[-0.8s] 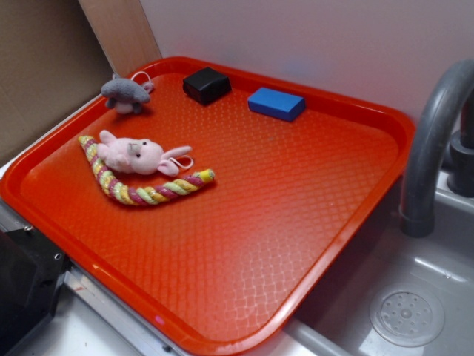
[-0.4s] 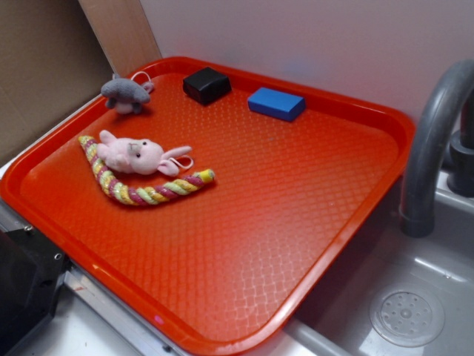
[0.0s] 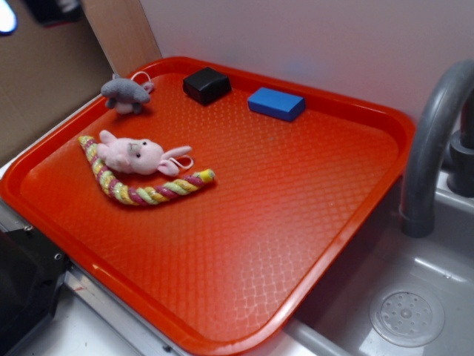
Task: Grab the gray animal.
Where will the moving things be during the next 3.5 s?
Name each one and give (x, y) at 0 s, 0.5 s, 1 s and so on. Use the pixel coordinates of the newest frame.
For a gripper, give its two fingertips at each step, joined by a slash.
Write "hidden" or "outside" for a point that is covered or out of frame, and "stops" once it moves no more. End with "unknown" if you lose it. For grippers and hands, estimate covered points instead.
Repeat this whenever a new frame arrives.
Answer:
gray plush animal: (127, 93) (127, 93) (127, 93) (127, 93) (130, 95) (134, 95) (139, 63) (136, 38)
robot's right gripper: (19, 27)/(71, 19) (97, 48)/(152, 23) (104, 56)/(153, 32) (98, 66)/(145, 47) (111, 93)/(155, 77) (128, 106)/(164, 93) (133, 75)/(174, 66) (141, 51)/(188, 42)

